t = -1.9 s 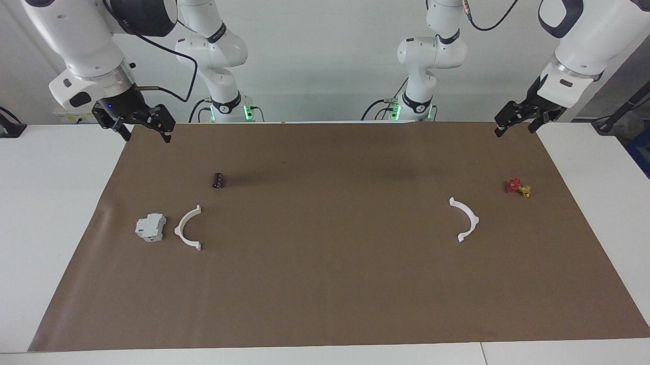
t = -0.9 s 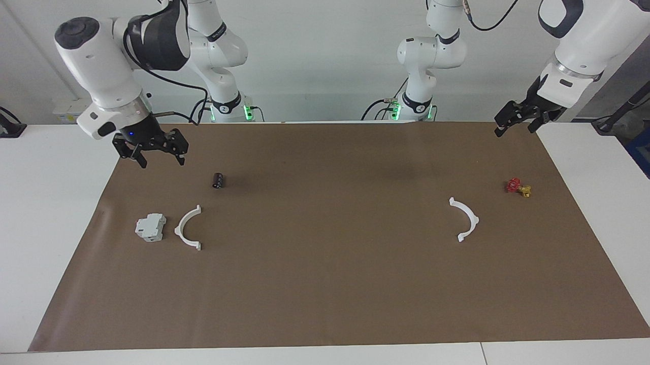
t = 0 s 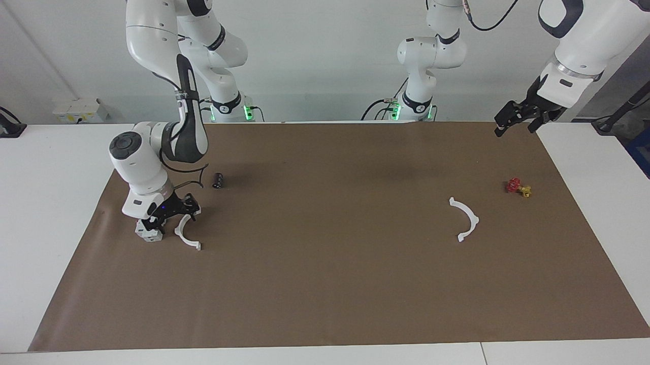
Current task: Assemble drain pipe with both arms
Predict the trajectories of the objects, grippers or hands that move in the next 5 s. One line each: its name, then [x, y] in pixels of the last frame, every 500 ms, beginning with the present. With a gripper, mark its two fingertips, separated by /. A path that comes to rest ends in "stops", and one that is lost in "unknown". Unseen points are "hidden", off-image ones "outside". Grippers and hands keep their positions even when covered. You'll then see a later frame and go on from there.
white half-ring pipe clamp: [188, 227] [188, 227] [192, 226] [253, 221] [305, 218] [321, 216] stops
robot's left gripper: [502, 132]/[533, 128] [502, 132]/[533, 128] [502, 132]/[533, 128] [502, 132]/[533, 128] [502, 132]/[533, 128] [502, 132]/[533, 128] [502, 132]/[533, 128] [502, 132]/[533, 128] [501, 132]/[532, 128] [487, 131]/[519, 129] [479, 162]/[509, 159]
robot's right gripper: [164, 231]/[192, 219] [168, 233]/[190, 224] [175, 236]/[182, 233] [241, 226]/[247, 225] [300, 220]/[306, 219] [308, 217]/[314, 217] [307, 217]/[315, 216] [293, 215]/[321, 213] [220, 201]/[252, 204] [156, 179]/[189, 183] [120, 142]/[157, 146]

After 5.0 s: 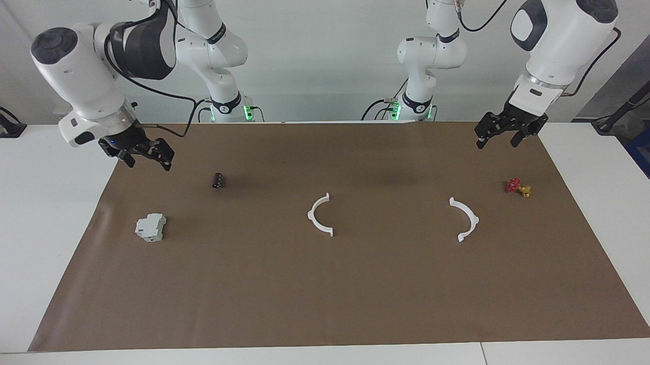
white half-ring pipe clamp: [465, 219] [465, 219] [465, 219] [465, 219] [465, 219] [465, 219] [465, 219] [462, 219] [428, 214] [369, 202] [341, 208]
robot's left gripper: [479, 162]/[509, 159] [462, 198]/[488, 194] [470, 203]/[494, 197] [461, 213]/[483, 205] [459, 212]/[481, 204] [458, 212]/[480, 205] [457, 214]/[475, 208] [464, 213]/[466, 213] [435, 210]/[437, 210] [365, 193]/[367, 192] [337, 204]/[339, 203]

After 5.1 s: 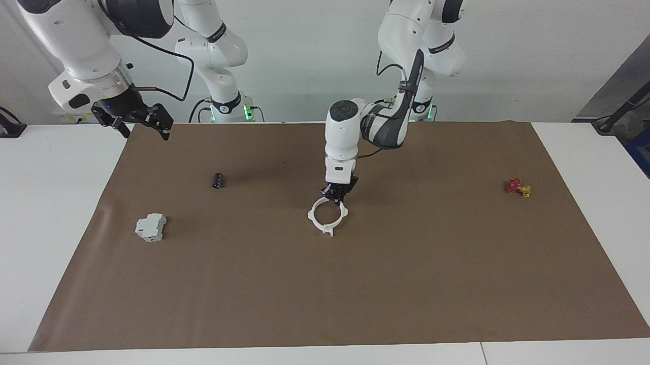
white half-ring pipe clamp: [336, 212] [349, 216] [346, 214] [345, 214] stops
robot's left gripper: [346, 210]/[347, 209] [352, 209]/[354, 208] [348, 207]/[350, 205] [346, 207]/[347, 206] [345, 208]/[347, 207] [344, 207]/[345, 206] [342, 206]/[343, 205] [341, 206]/[342, 205] [337, 210]/[348, 200] [364, 200]/[386, 186] [445, 175]/[475, 168]

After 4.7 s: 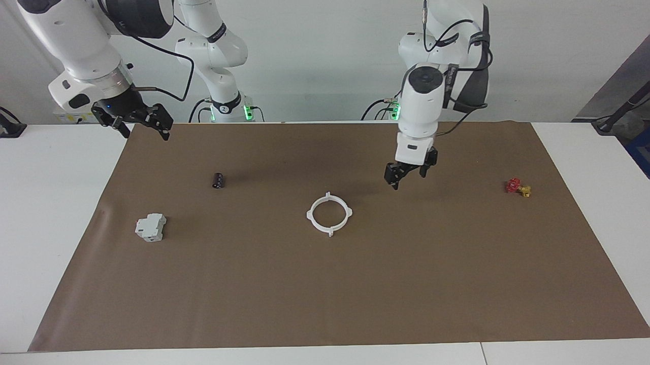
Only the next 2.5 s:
robot's left gripper: [395, 188]/[421, 177] [481, 164]/[514, 161] [502, 155]/[536, 155] [501, 161]/[535, 160] [488, 131]/[521, 129] [484, 129]/[517, 127]

